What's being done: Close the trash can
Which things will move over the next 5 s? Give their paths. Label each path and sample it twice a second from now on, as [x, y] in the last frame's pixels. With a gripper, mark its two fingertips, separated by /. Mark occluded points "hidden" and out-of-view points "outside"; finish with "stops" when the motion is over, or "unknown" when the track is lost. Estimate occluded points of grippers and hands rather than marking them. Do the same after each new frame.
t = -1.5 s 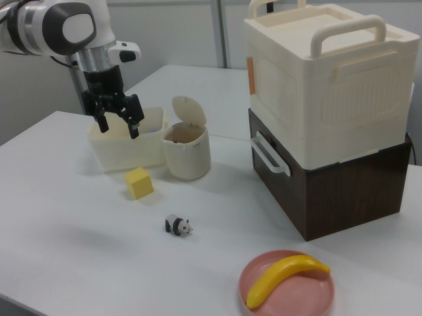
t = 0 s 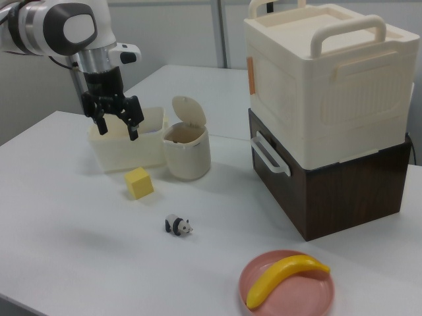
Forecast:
gripper: [134, 139]/[106, 134] [128, 142]/[115, 140] [122, 143]/[121, 143] [133, 129]/[132, 129] [158, 108]/[158, 108] [179, 88]/[179, 88] [188, 84]/[188, 84] [192, 88]/[191, 88] [188, 103]/[188, 103] [182, 122]/[182, 122] [181, 136]/[180, 136]

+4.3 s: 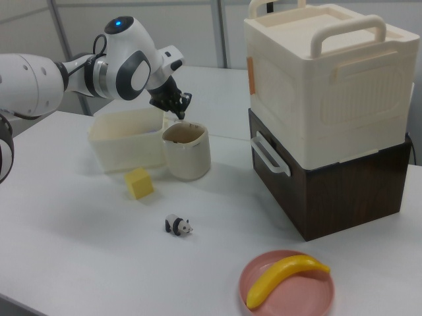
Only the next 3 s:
gripper: [183, 117]/[183, 117] [181, 137]/[180, 137] [179, 135]/[179, 135] [158, 127]/[158, 127] [136, 130]/[135, 130] [137, 127]/[121, 126] [144, 123]/[114, 121]

